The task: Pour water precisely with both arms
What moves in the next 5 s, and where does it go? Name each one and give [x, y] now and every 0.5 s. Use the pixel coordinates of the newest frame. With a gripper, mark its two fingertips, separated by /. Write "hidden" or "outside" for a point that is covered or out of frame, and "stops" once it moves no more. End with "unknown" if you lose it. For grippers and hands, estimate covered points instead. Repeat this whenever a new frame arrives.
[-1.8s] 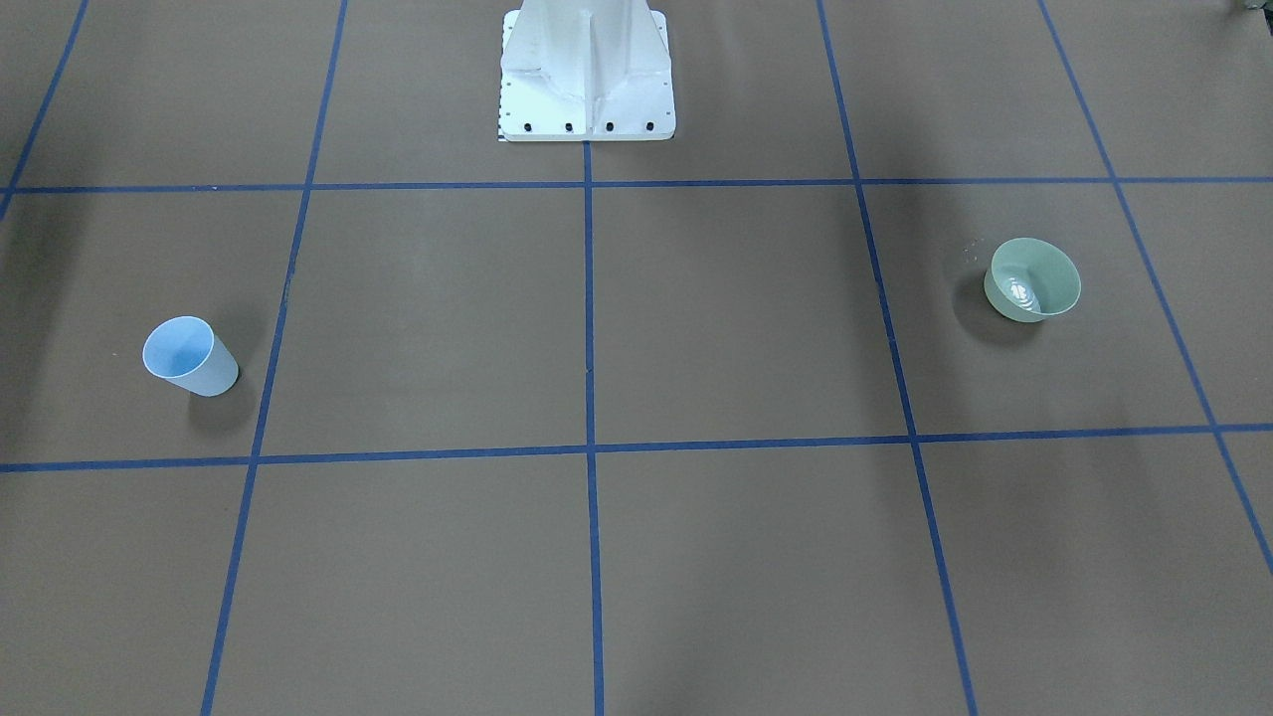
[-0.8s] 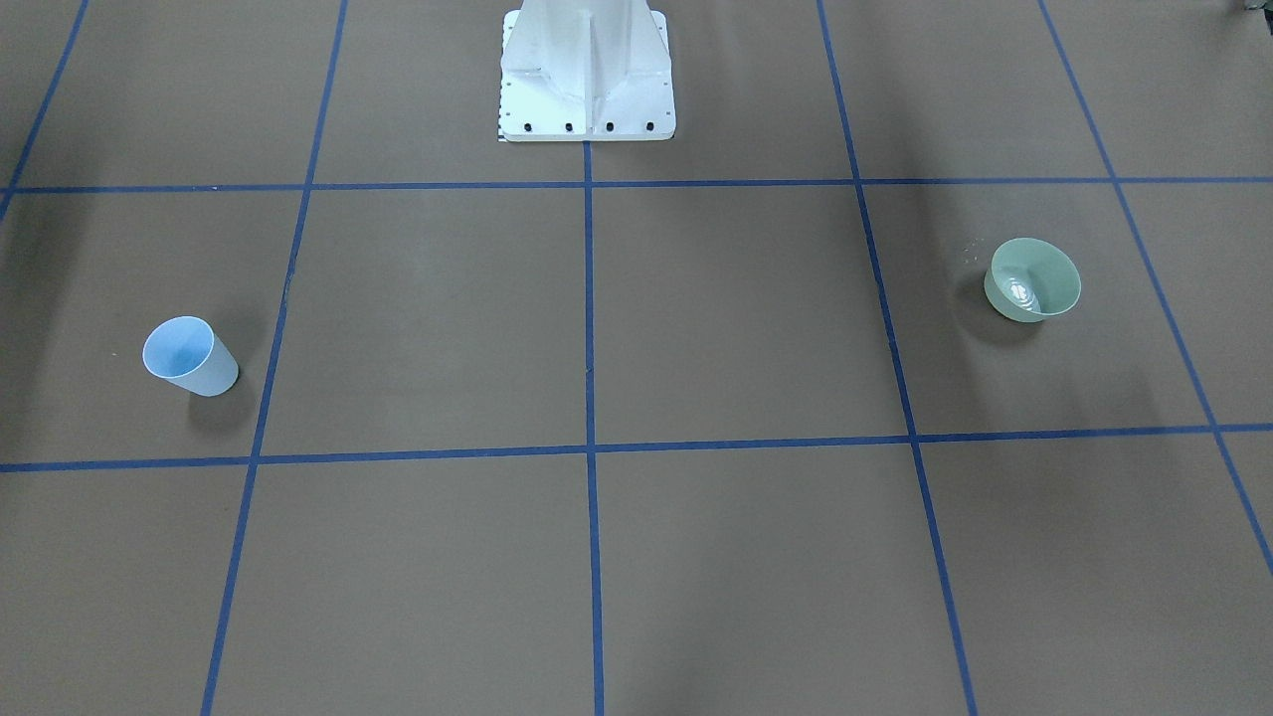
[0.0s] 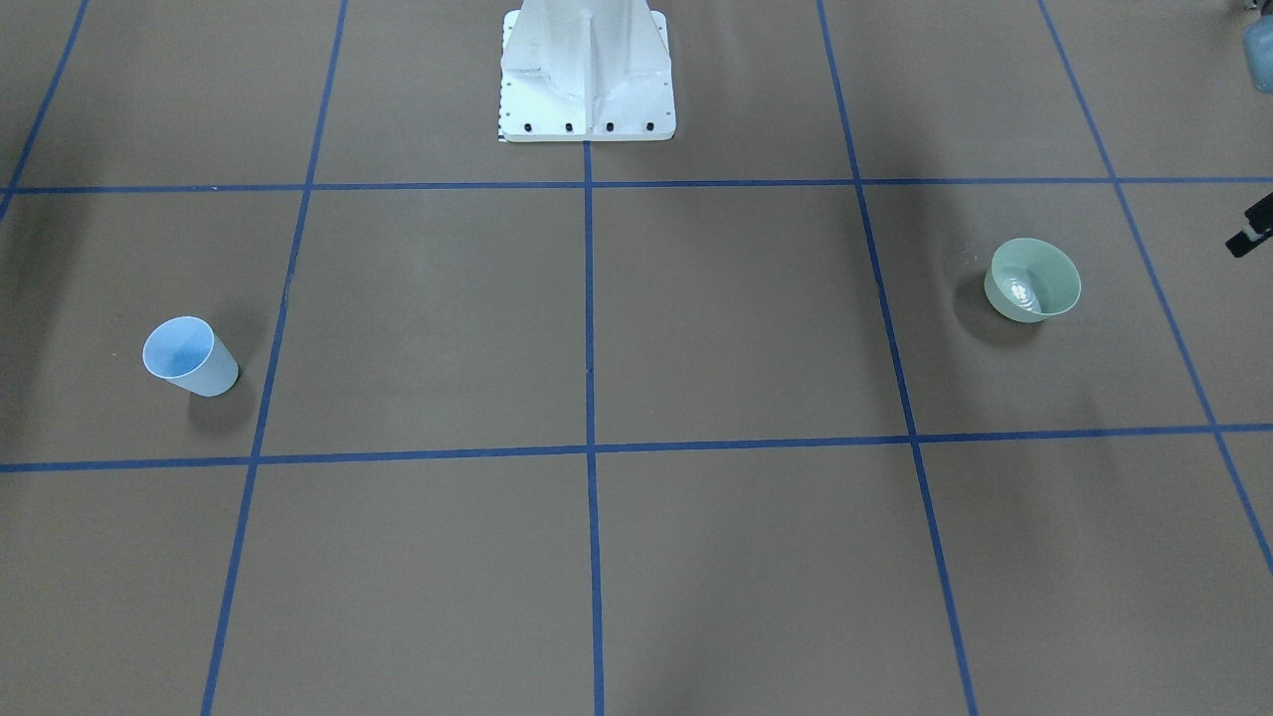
pale green bowl: [1032, 280] [1032, 280] [1032, 280] [1032, 280] [1030, 278] [1023, 277] [896, 303] [769, 329] [642, 354] [614, 374] [589, 392]
robot's left gripper: outside/[1233, 251] [1178, 246]/[1128, 248] [1123, 259]/[1070, 263] [1092, 274]/[1041, 279] [1064, 285]/[1049, 287] [1059, 272]/[1057, 272] [1042, 284]/[1041, 284] [870, 309]/[868, 310] [688, 333]/[686, 334] [642, 359]/[640, 360] [632, 365]/[627, 367]

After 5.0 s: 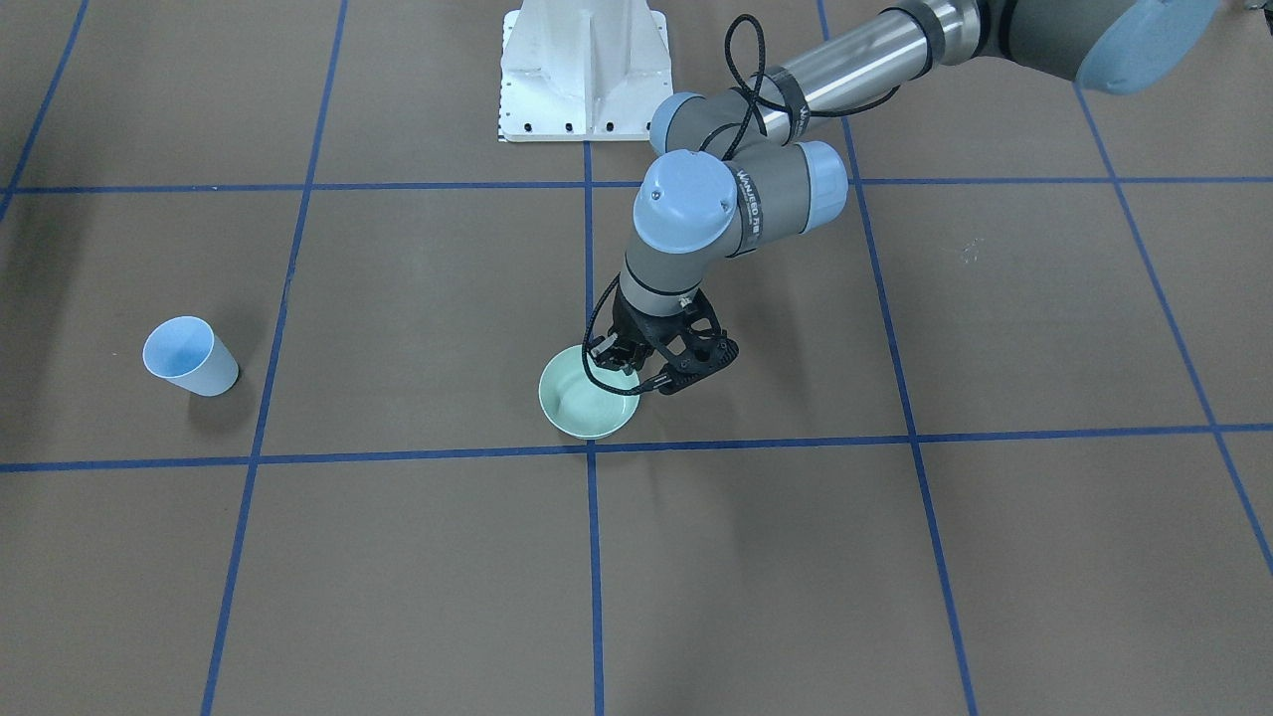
robot's left gripper: [632, 365]/[628, 367] [651, 348]/[599, 370] [664, 333]/[600, 359] [696, 317]/[633, 342] [725, 319]/[664, 346] [735, 321]/[675, 349] stops
robot's right gripper: outside outside outside [18, 276]/outside [196, 254]/[113, 240] [248, 263]/[169, 247] [234, 306]/[159, 292] [231, 314]/[157, 302] [235, 319]/[160, 307] [257, 330]/[181, 324] [251, 345]/[174, 341]

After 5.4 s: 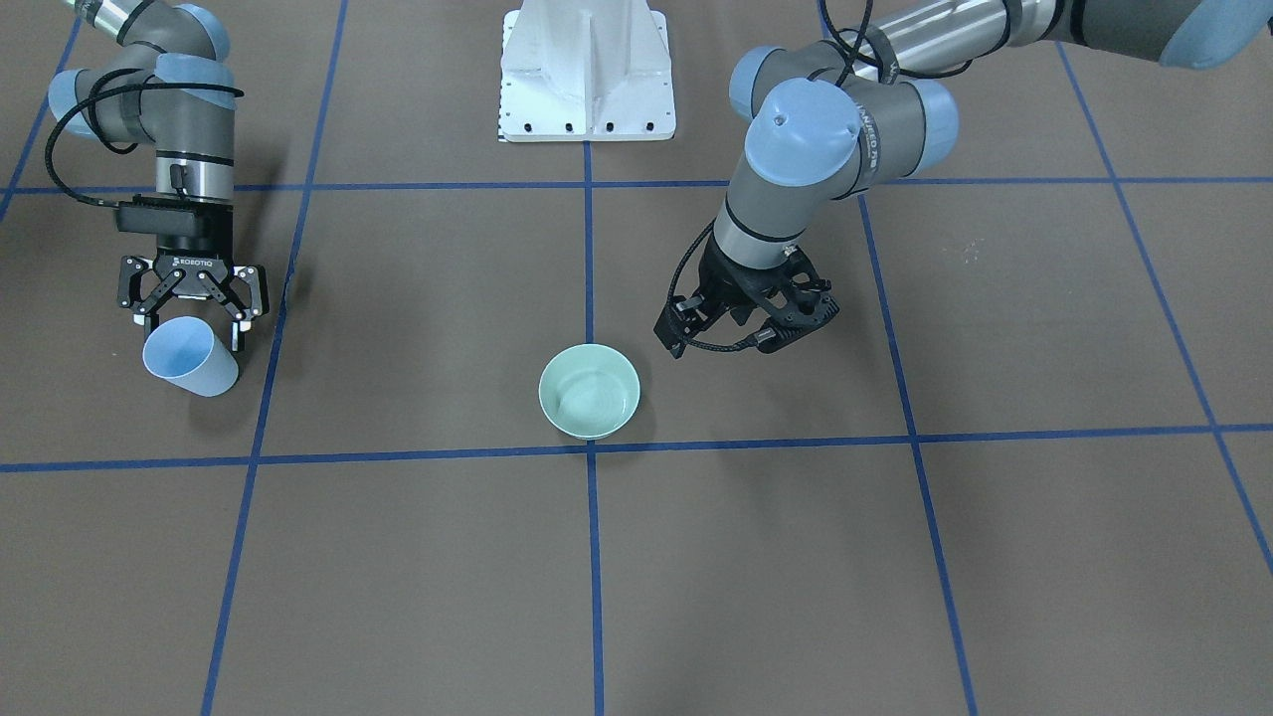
light blue cup: [191, 356] [193, 358] [194, 361] [185, 374] [215, 377] [302, 365] [388, 354] [462, 334] [512, 315] [525, 322] [543, 344]
robot's left gripper: [735, 321]/[676, 350] [736, 324]/[678, 352] [735, 324]/[677, 353] [734, 322]/[675, 351] [731, 320]/[672, 348] [758, 318]/[695, 340] [867, 312]/[801, 326] [898, 312]/[833, 327] [936, 316]/[869, 329] [972, 315]/[905, 326] [995, 315]/[928, 326]
robot's right gripper: [236, 352]/[157, 348] [231, 360]/[150, 354] [241, 377]/[160, 372] [220, 392]/[141, 386] [211, 408]/[144, 407] [273, 409]/[204, 420] [417, 378]/[351, 408] [523, 333]/[467, 369] [539, 314]/[494, 351] [539, 309]/[500, 346] [562, 337]/[526, 373]

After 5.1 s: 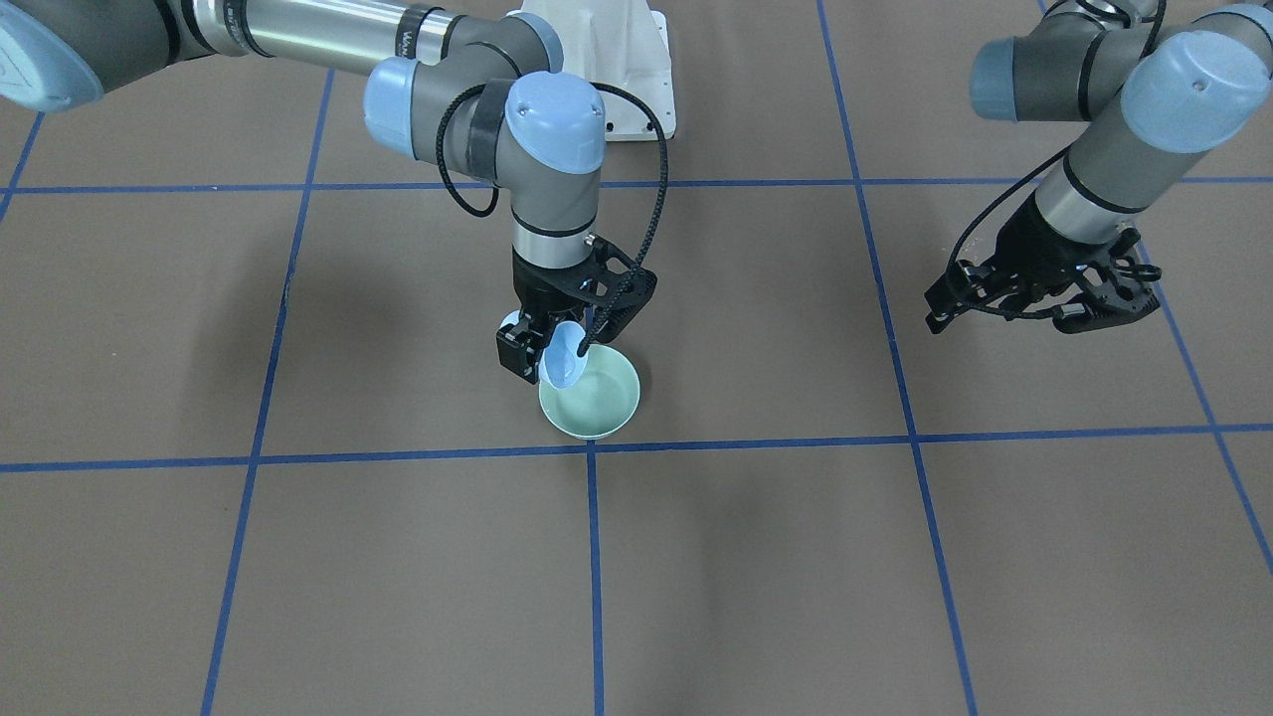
light blue cup: [547, 348] [537, 345] [526, 342] [523, 342] [527, 346] [432, 359] [269, 378] [105, 397] hidden hidden hidden
robot's right gripper: [565, 341]/[531, 377] [558, 343]/[530, 381] [540, 337]/[520, 377] [536, 333]/[522, 373] [549, 341]/[534, 381] [521, 325]/[488, 367] [426, 330]/[362, 366] [183, 403]/[95, 415] [7, 425]/outside outside outside

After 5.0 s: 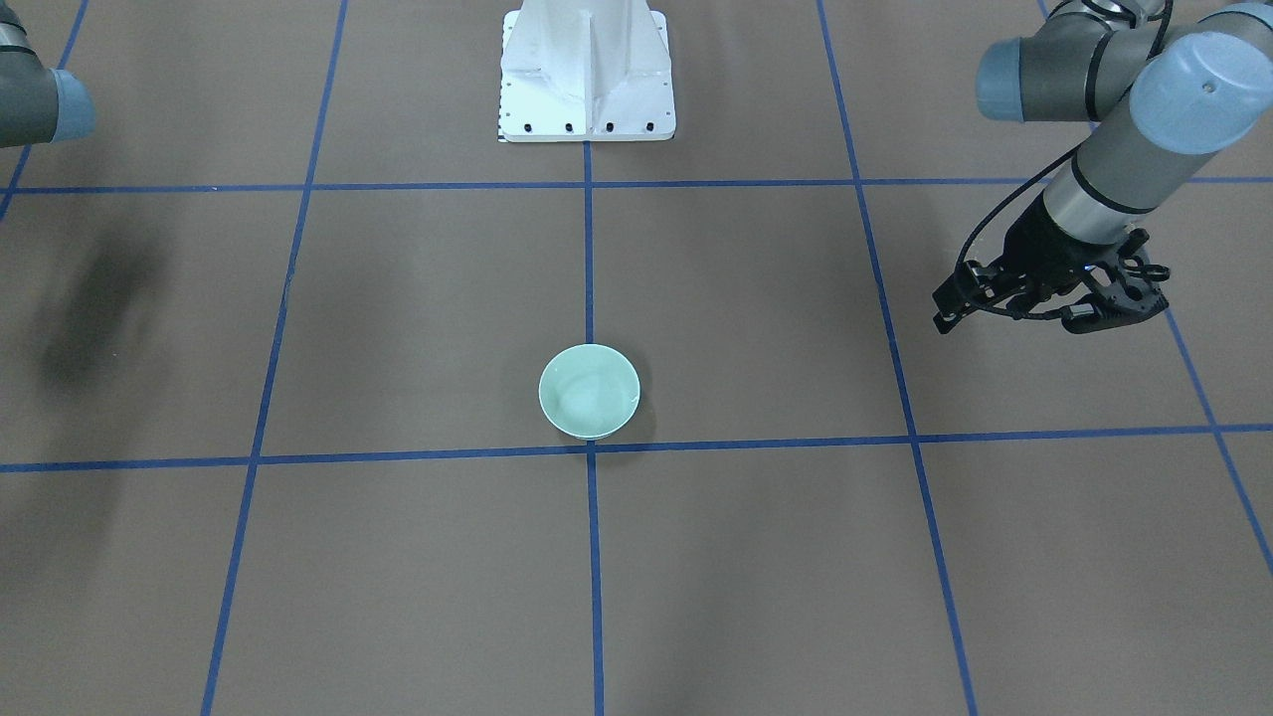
robot's left gripper: [1008, 315]/[941, 326] [1009, 315]/[941, 326] [1008, 316]/[941, 327] [1008, 316]/[941, 328] [1008, 316]/[941, 328] [1008, 317]/[941, 329] [1008, 317]/[941, 329] [1005, 316]/[937, 327] [953, 320]/[885, 331] [783, 327]/[716, 338] [692, 365]/[625, 376]
robot's right gripper: outside [5, 388]/outside [48, 368]/outside [48, 369]/outside [45, 376]/outside [49, 376]/outside [49, 365]/outside [27, 333]/outside outside outside outside

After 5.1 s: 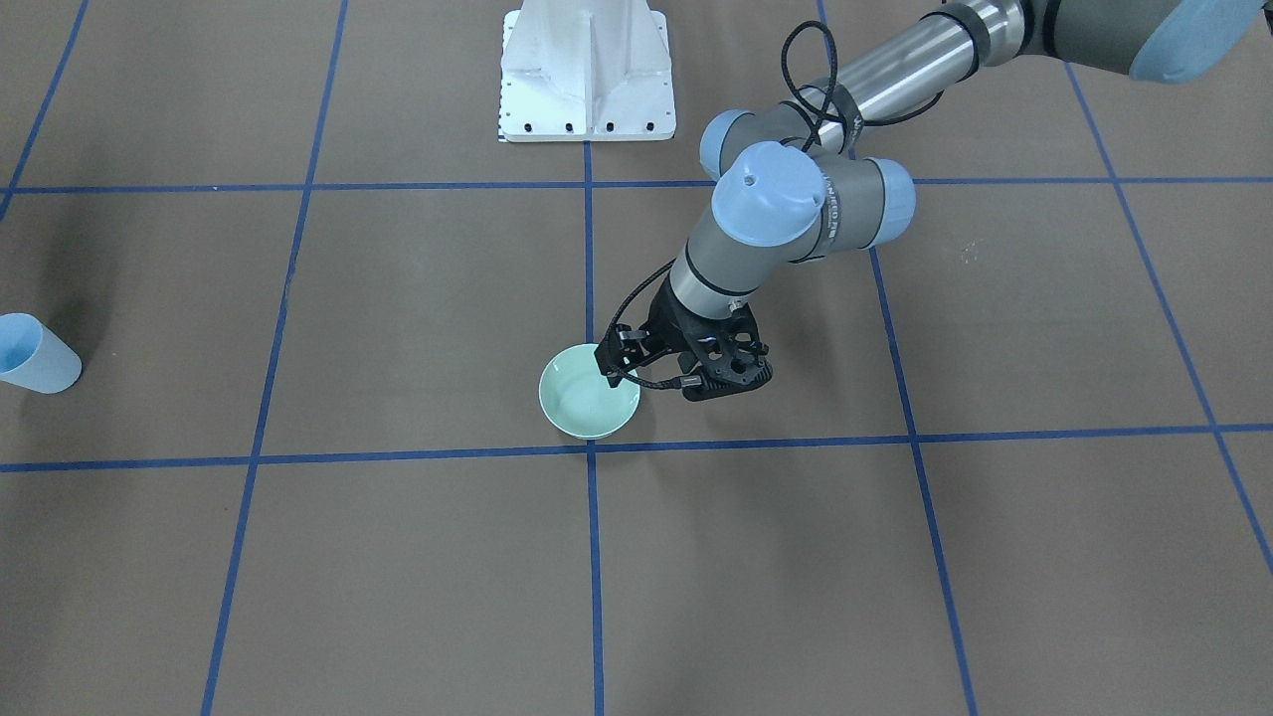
pale green bowl: [589, 392] [590, 394] [591, 397] [593, 400] [753, 358] [913, 315] [926, 283] [939, 252] [949, 229] stops
robot's left gripper: [681, 367]/[615, 379] [661, 376]/[596, 388] [644, 383]/[608, 390] [635, 395]/[633, 395] [750, 388]/[748, 388] [944, 319]/[943, 319] [1001, 275]/[999, 275] [966, 246]/[965, 246] [979, 230]/[978, 230] [990, 226]/[970, 227] [1013, 214]/[959, 217]

